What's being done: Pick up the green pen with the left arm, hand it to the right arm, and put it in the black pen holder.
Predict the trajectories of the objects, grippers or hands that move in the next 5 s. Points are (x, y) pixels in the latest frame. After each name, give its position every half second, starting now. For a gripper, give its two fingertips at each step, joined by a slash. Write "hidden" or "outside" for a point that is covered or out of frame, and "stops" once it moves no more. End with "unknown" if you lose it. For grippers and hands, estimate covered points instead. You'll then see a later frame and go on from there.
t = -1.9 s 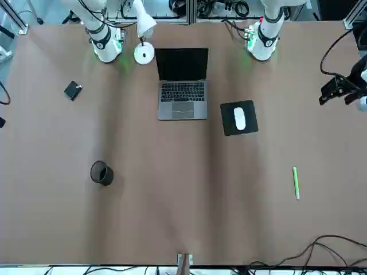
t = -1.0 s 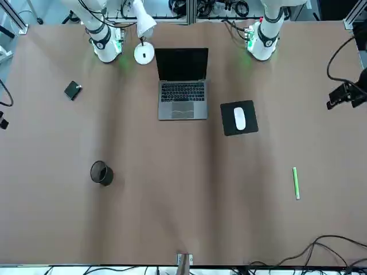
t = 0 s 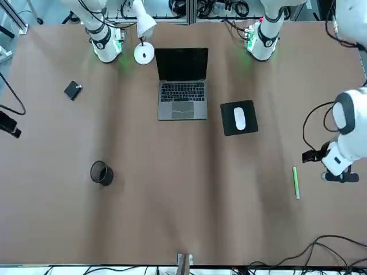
green pen: (296, 183) (296, 183) (296, 183) (296, 183) (296, 183) (301, 186) (307, 191) (282, 182) (257, 174) (231, 161) (207, 141)
left gripper: (18, 138)/(21, 131) (20, 139)/(23, 132) (22, 139)/(25, 132) (22, 139)/(24, 132) (21, 139)/(24, 132) (21, 139)/(24, 132) (22, 139)/(25, 132) (47, 143)/(51, 136) (73, 146)/(77, 140) (100, 146)/(104, 140) (129, 141)/(133, 135)
right gripper: (303, 163)/(303, 154) (295, 169)/(296, 160) (290, 173)/(292, 164) (290, 172)/(292, 164) (292, 172)/(294, 165) (296, 175)/(298, 168) (302, 178)/(303, 170) (282, 172)/(284, 166) (262, 167)/(265, 161) (241, 156)/(245, 152) (218, 139)/(221, 134)

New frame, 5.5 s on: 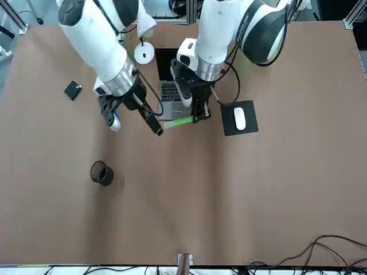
green pen: (182, 121) (180, 120) (177, 118) (176, 118) (177, 120) (177, 120) (177, 120) (150, 137) (114, 149) (93, 162) (92, 174)
left gripper: (159, 136)/(163, 131) (161, 136)/(165, 130) (164, 136)/(167, 130) (165, 135)/(168, 129) (163, 132)/(167, 127) (163, 132)/(167, 127) (163, 133)/(166, 128) (138, 152)/(141, 147) (105, 166)/(108, 160) (85, 178)/(88, 173) (84, 189)/(88, 184)
right gripper: (195, 122)/(197, 117) (193, 121)/(195, 116) (190, 119)/(192, 114) (189, 120)/(191, 114) (190, 122)/(192, 116) (189, 123)/(190, 114) (190, 124)/(195, 117) (194, 134)/(199, 128) (246, 143)/(251, 137) (288, 137)/(292, 130) (313, 108)/(315, 98)

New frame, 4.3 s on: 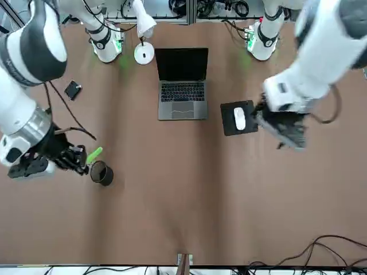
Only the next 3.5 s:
green pen: (93, 156) (92, 169) (92, 176) (94, 175) (95, 173) (97, 173) (100, 174) (102, 175)
left gripper: (85, 174)/(88, 168) (85, 185)/(88, 180) (85, 190)/(89, 185) (86, 187)/(90, 183) (88, 185)/(92, 181) (87, 182)/(91, 176) (85, 177)/(87, 167) (84, 174)/(84, 160)
right gripper: (278, 149)/(283, 143) (303, 120)/(306, 111) (318, 103)/(320, 92) (319, 103)/(321, 93) (320, 104)/(322, 94) (320, 105)/(322, 94) (319, 106)/(321, 96) (318, 108)/(320, 97)

